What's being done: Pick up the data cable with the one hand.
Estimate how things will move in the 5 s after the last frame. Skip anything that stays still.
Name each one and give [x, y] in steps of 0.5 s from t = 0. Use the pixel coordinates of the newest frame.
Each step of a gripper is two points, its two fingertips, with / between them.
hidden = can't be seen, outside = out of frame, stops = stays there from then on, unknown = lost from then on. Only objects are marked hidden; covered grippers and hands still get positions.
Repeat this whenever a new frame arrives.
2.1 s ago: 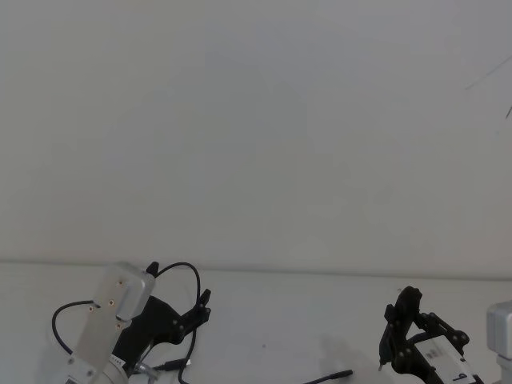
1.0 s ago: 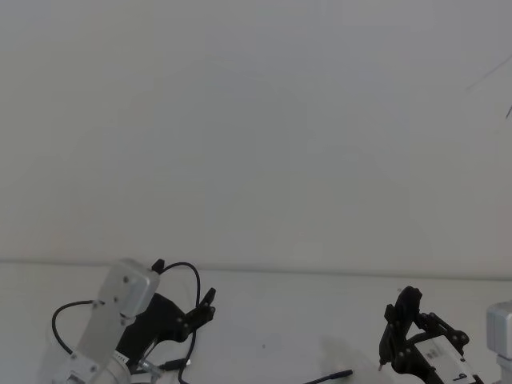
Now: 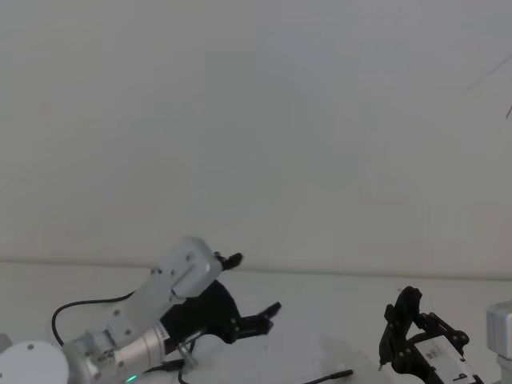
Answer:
robot's left gripper: [238, 260]/[274, 309] [284, 275]/[306, 336] [313, 298]/[317, 366] [321, 324]/outside [306, 338]/outside [298, 345]/outside [301, 345]/outside [304, 344]/outside [302, 343]/outside [300, 341]/outside [297, 341]/outside

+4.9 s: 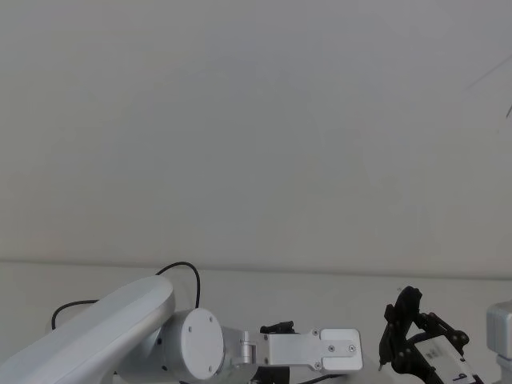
black data cable: [184, 334] [184, 333] [183, 332] [183, 330] [182, 329] [181, 328] [183, 328] [189, 326] stops
electric screwdriver: [398, 325] [398, 325] [400, 324] [408, 317] [415, 311] [427, 303] [439, 286] [425, 278] [425, 275] [425, 272] [425, 268]
robot's left gripper: [297, 339]/outside [297, 349]/outside [296, 361]/[296, 371] [295, 363]/[295, 367] [298, 356]/[298, 361] [286, 346]/[287, 350] [284, 342]/[285, 346] [293, 331]/[294, 336] [295, 327]/[296, 331] stops
robot's right gripper: [385, 315]/[400, 311] [385, 315]/[400, 311] [385, 315]/[400, 311] [385, 315]/[400, 311] [390, 311]/[405, 307] [414, 292]/[429, 291] [430, 271]/[443, 272] [417, 262]/[430, 264] [414, 262]/[427, 264] [418, 255]/[431, 258] [421, 251]/[434, 253]

